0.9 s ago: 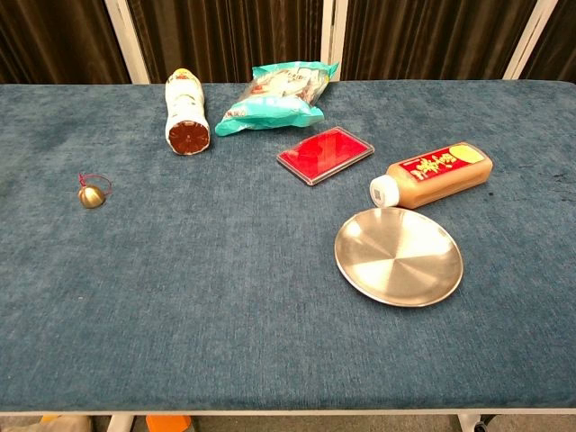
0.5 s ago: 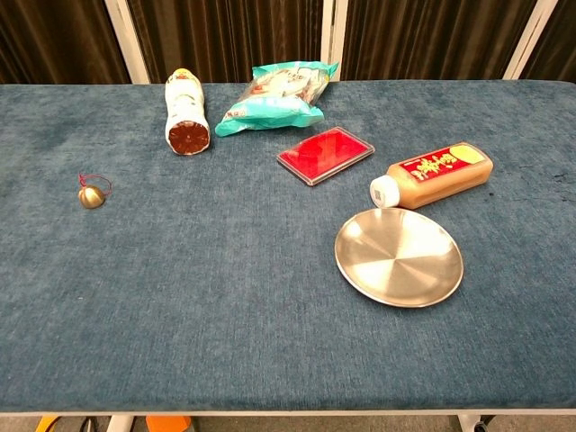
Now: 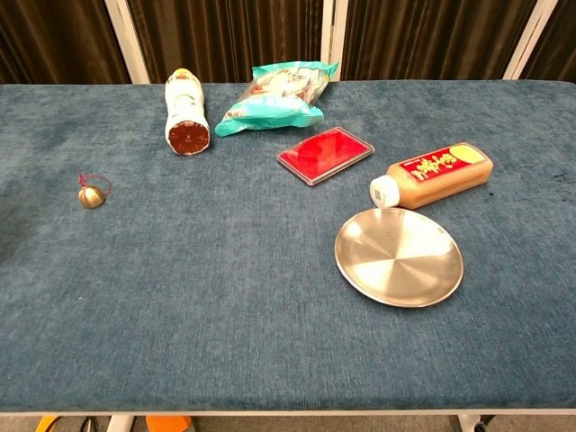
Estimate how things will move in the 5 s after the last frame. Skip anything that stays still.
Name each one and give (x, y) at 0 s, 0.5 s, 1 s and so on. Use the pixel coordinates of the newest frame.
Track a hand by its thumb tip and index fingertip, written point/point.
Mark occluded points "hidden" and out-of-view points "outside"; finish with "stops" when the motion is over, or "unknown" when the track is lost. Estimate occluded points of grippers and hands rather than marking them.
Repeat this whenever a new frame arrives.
small brass bell with red string: (92, 195) (92, 195) (92, 195) (92, 195) (90, 195) (87, 196) (85, 196) (86, 196) (86, 196) (89, 189) (89, 154)
left robot hand: outside (32, 209)/(75, 139) (73, 219)/(107, 169) (80, 212)/(102, 185) (80, 203)/(95, 185) (77, 198)/(87, 182) (77, 194)/(82, 182) (80, 195)/(81, 186) (80, 191)/(78, 185) (82, 184)/(78, 179) (78, 149)/(74, 143)

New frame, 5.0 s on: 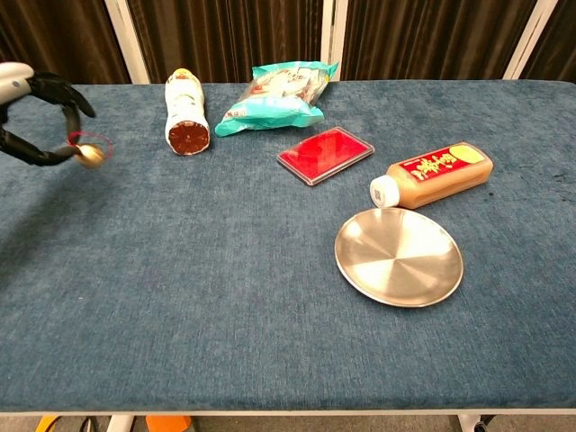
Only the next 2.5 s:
small brass bell with red string: (89, 154) (68, 168) (86, 184) (83, 193) (80, 196) (79, 196)
left robot hand: (78, 149)/(74, 143) (56, 162)/(51, 157) (76, 175)/(71, 170) (73, 187)/(68, 181) (73, 190)/(93, 156) outside

